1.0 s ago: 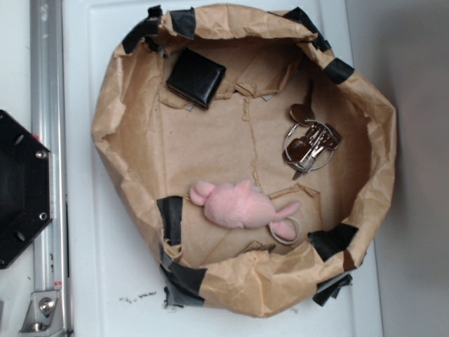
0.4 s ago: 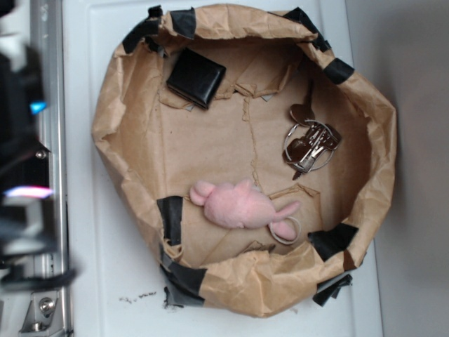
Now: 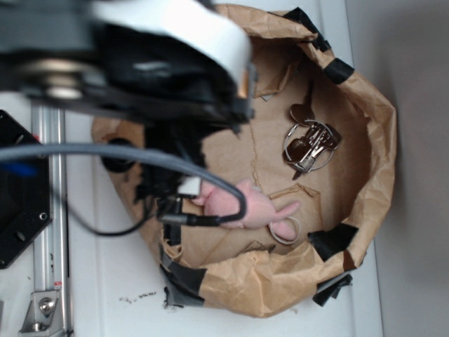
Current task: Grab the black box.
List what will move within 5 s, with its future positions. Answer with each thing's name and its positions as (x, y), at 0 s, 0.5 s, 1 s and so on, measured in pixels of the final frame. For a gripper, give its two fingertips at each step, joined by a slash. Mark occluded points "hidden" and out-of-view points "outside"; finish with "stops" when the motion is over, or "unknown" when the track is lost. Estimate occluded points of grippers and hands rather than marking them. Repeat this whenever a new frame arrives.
black robot gripper: (181, 184)/(188, 70) (190, 169)/(213, 74) (184, 155)/(212, 68) (180, 145)/(209, 60) (173, 129)/(203, 46) (162, 105)/(200, 38) (172, 112)/(209, 46) (195, 119)/(227, 54) (203, 129)/(229, 62) (185, 122)/(212, 50) (167, 108)/(196, 31)

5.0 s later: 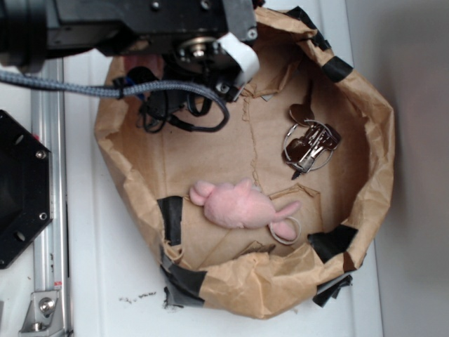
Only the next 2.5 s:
black robot gripper: (167, 108)/(196, 31) (163, 111)/(189, 33) (159, 113)/(181, 36) (159, 115)/(180, 39) (176, 114)/(203, 47) (176, 116)/(209, 51)

